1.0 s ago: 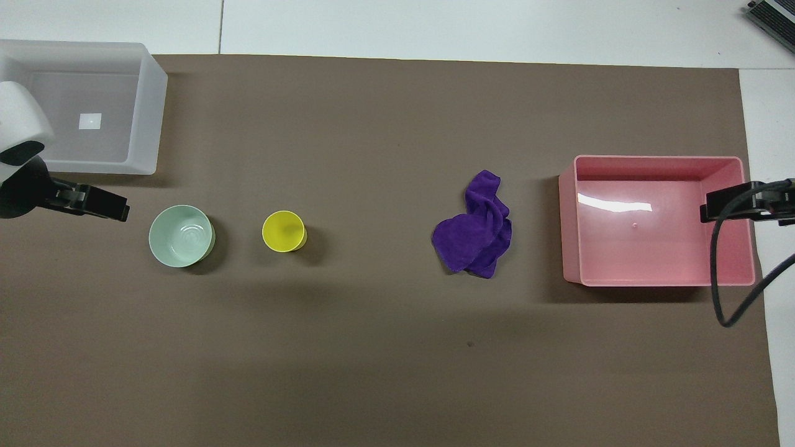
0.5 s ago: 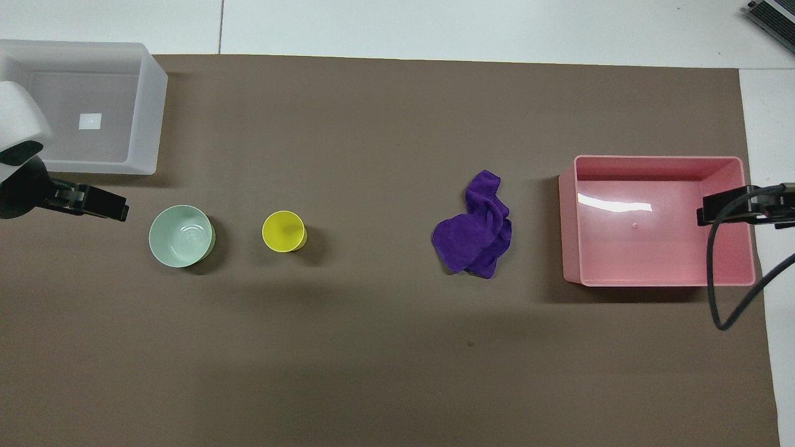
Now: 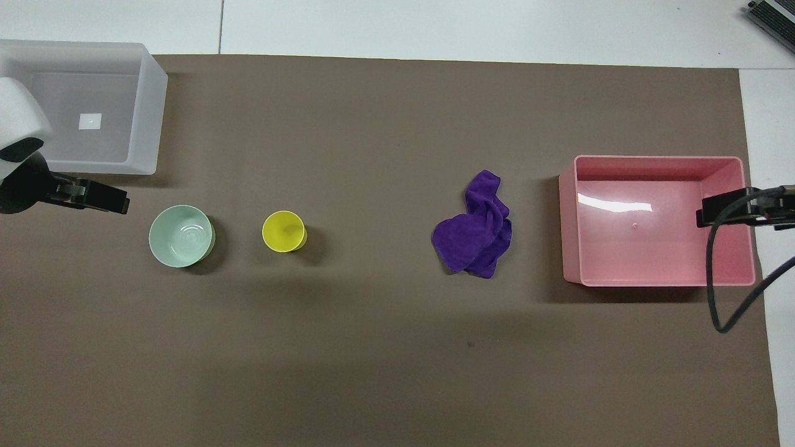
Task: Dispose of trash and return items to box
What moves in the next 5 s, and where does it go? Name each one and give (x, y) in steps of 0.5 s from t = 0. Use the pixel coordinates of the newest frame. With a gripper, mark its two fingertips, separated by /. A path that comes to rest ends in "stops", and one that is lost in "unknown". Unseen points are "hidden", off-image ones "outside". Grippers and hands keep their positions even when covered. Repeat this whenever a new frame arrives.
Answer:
light green bowl: (181, 236) (181, 236) (181, 236) (182, 236) (185, 238) (159, 204) (111, 147) (87, 111) (95, 110) (97, 124) (97, 124)
purple cloth: (475, 230) (475, 230) (475, 230) (475, 229) (475, 229) (477, 228) (485, 223) (559, 205) (655, 202) (628, 220) (619, 226)
robot's left gripper: (125, 206)/(62, 197) (132, 201)/(73, 195) (162, 226)/(112, 223) (185, 245)/(141, 243) (174, 244)/(160, 244) (142, 210)/(140, 210) (78, 142)/(76, 143) (62, 109)/(61, 109) (73, 117)/(71, 118) (81, 123)/(65, 125) (97, 111)/(46, 113)
robot's right gripper: (776, 221)/(703, 219) (747, 217)/(677, 216) (590, 206)/(534, 207) (538, 216)/(494, 216) (508, 229)/(468, 229) (490, 228)/(482, 228) (491, 221)/(487, 221) (570, 197)/(566, 196) (672, 198)/(667, 197) (641, 215)/(637, 215) (653, 217)/(621, 212)

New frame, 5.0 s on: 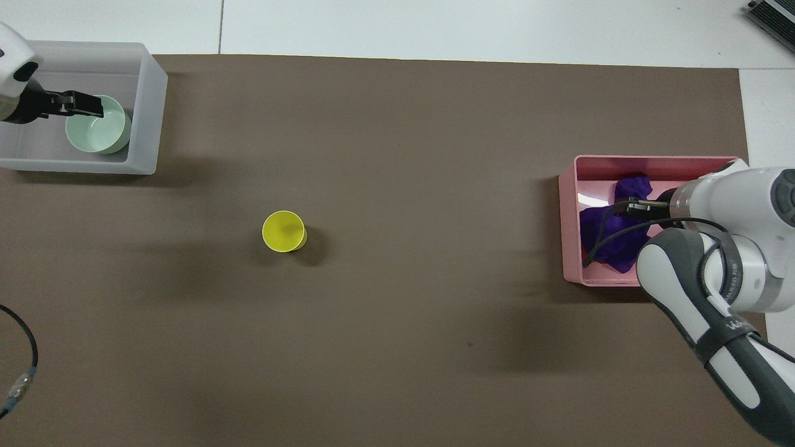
yellow cup: (284, 231) (284, 231) (284, 231) (283, 230) (234, 192) (133, 134) (78, 114) (89, 122) stops
robot's left gripper: (99, 112)/(49, 113) (201, 190)/(150, 184) (275, 219)/(229, 212) (286, 233)/(263, 230) (225, 192)/(224, 192) (105, 136)/(104, 136) (64, 119)/(62, 119) (88, 130)/(78, 133) (100, 130)/(51, 133) (159, 180)/(107, 172) (118, 191)/(56, 178)
robot's right gripper: (655, 217)/(620, 211) (686, 211)/(632, 205) (739, 212)/(674, 206) outside/(728, 214) (794, 226)/(723, 216) stops

